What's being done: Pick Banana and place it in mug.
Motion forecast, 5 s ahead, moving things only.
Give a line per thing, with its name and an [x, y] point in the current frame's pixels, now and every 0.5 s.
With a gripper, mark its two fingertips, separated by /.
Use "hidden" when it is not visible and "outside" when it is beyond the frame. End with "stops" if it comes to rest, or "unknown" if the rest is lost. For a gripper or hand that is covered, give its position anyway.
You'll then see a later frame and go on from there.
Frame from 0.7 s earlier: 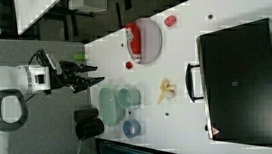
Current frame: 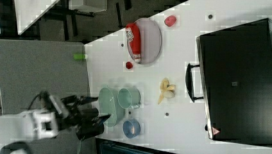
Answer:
peeled toy banana: [167, 90] [167, 90] [167, 90] [167, 89] [153, 88] [135, 86] [117, 84] [102, 94] [97, 101] [108, 99] [119, 97]
black robot gripper: [98, 98]/[110, 115] [133, 97]/[140, 105] [162, 96]/[164, 97] [169, 95]/[171, 96] [156, 94]/[157, 95] [138, 93]/[139, 94] [121, 91]/[120, 93] [106, 102]/[105, 104] [100, 108]/[99, 110] [109, 104]/[109, 107] [119, 101]/[119, 104]

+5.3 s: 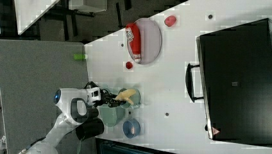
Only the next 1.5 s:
black robot gripper: [125, 99]/[125, 103] [107, 92]/[115, 100] [92, 87]/[102, 98] [82, 86]/[92, 103]

